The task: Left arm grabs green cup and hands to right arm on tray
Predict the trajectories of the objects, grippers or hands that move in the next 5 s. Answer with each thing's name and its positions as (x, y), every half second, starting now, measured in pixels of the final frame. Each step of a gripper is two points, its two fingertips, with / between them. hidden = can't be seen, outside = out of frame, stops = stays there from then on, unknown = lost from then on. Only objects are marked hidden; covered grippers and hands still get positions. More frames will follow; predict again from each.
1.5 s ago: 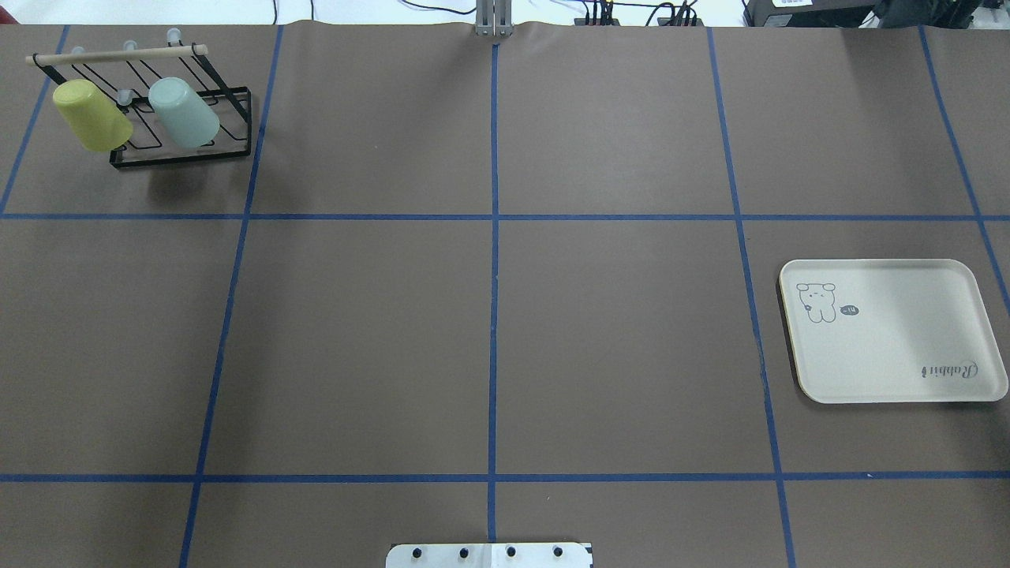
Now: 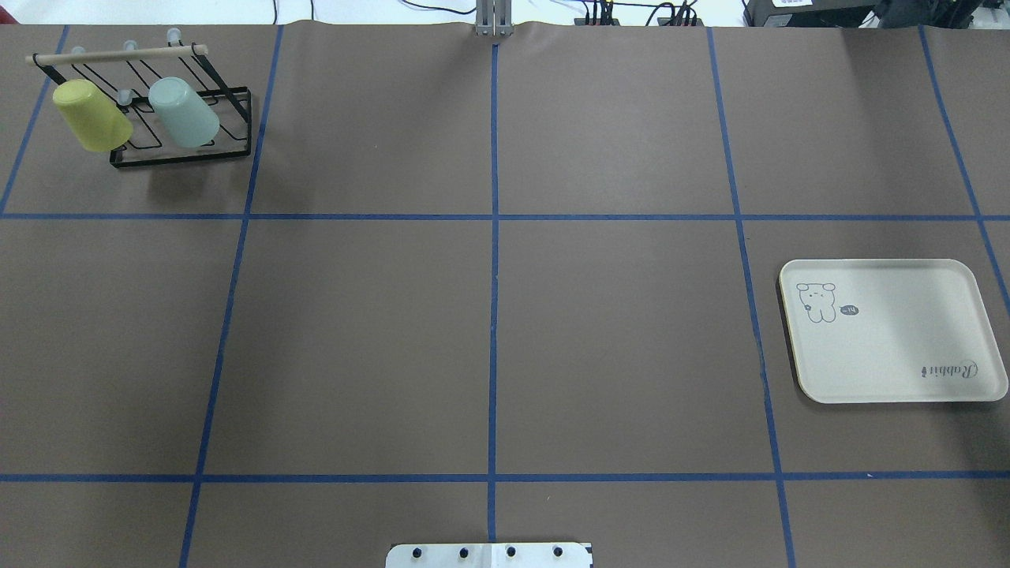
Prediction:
pale green cup: (183, 112) (183, 112) (183, 112) (183, 112) (183, 112) (183, 112) (183, 112) (182, 110) (175, 98) (162, 78) (154, 70)
robot's left gripper: outside outside outside (18, 87)/(83, 100) (80, 96)/(144, 107) (108, 106)/(169, 118) (117, 102)/(175, 115) (127, 106)/(170, 115) (124, 96)/(167, 105) (103, 66)/(149, 74) (89, 51)/(140, 58)
robot's right gripper: outside (1008, 220)/outside (991, 220)/outside (987, 223)/outside stops

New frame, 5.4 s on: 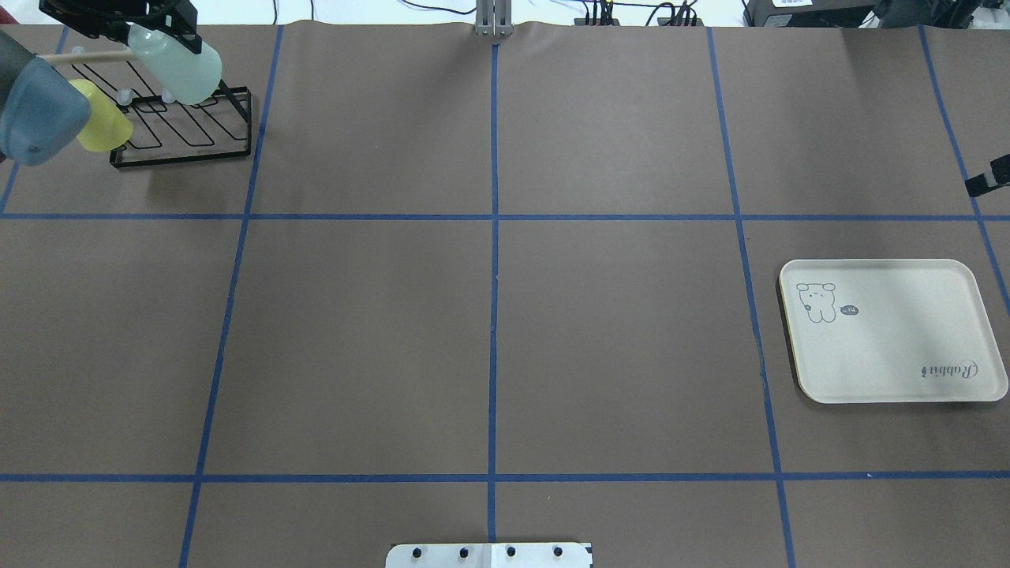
pale green cup: (175, 65) (243, 98) (314, 125) (387, 153) (436, 194) (455, 218) (470, 240) (479, 244) (505, 253) (534, 287) (547, 288)
robot's left gripper: (112, 50)/(164, 49) (185, 88)/(234, 73) (262, 124)/(307, 96) (342, 155)/(379, 113) (396, 195)/(428, 146) (429, 228)/(455, 171) (442, 244)/(467, 183) (447, 248)/(471, 182) (480, 258)/(502, 188) (508, 293)/(533, 225) (521, 304)/(548, 239)
robot's right gripper: (950, 197)/(997, 191) (901, 162)/(944, 174) (838, 128)/(871, 160) (784, 111)/(803, 155) (759, 122)/(759, 168) (713, 155)/(700, 205) (688, 159)/(661, 224) (658, 200)/(617, 266) (650, 208)/(608, 274) stops

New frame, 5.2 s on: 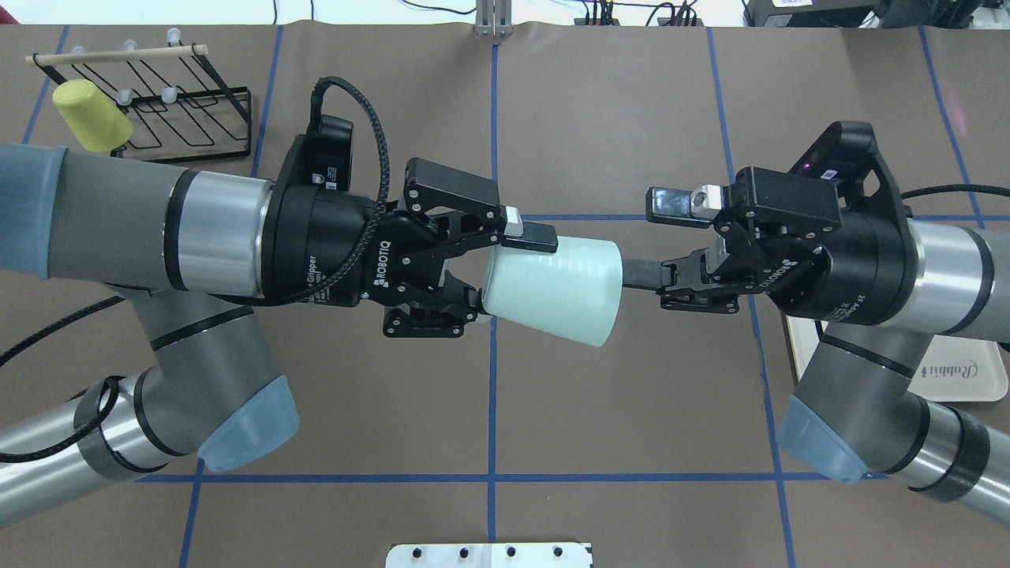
pale green cup: (554, 289) (562, 282) (568, 282) (571, 289) (575, 279) (576, 266) (591, 245) (633, 222) (693, 183) (790, 201) (887, 219)
robot's left gripper: (527, 297)/(553, 232) (535, 286)/(562, 222) (543, 289)/(569, 225) (546, 294)/(573, 231) (547, 297)/(575, 233) (533, 294)/(568, 213) (513, 269)/(549, 180) (463, 250)/(494, 164) (400, 211)/(433, 138) (324, 191)/(372, 139) (207, 208)/(276, 186)
robot's right gripper: (651, 202)/(610, 269) (650, 203)/(609, 270) (628, 194)/(591, 262) (616, 188)/(582, 256) (591, 199)/(573, 241) (589, 215)/(582, 232) (612, 220)/(611, 222) (645, 199)/(644, 202) (704, 144)/(704, 147) (787, 132)/(788, 134) (864, 191)/(866, 192)

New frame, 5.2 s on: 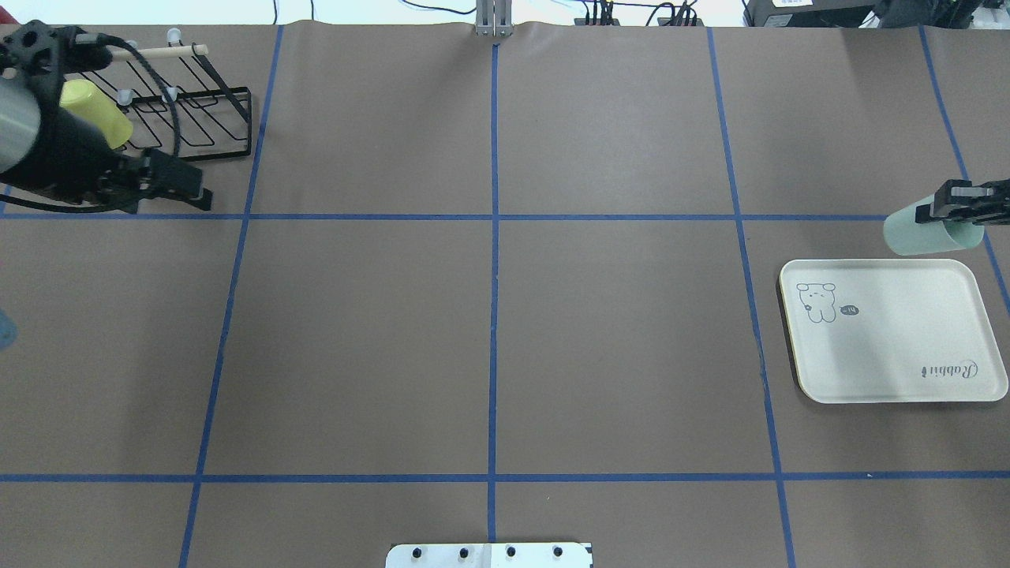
pale green cup: (933, 227) (951, 266) (969, 305) (939, 317) (914, 316) stops
robot's left gripper: (114, 210)/(187, 204) outside outside outside outside outside outside outside outside stops
robot's right gripper: (894, 218)/(896, 218) (933, 254)/(936, 254) (943, 299)/(946, 299) (894, 320)/(897, 320) (854, 307)/(888, 303) (911, 273)/(973, 265) outside outside outside stops

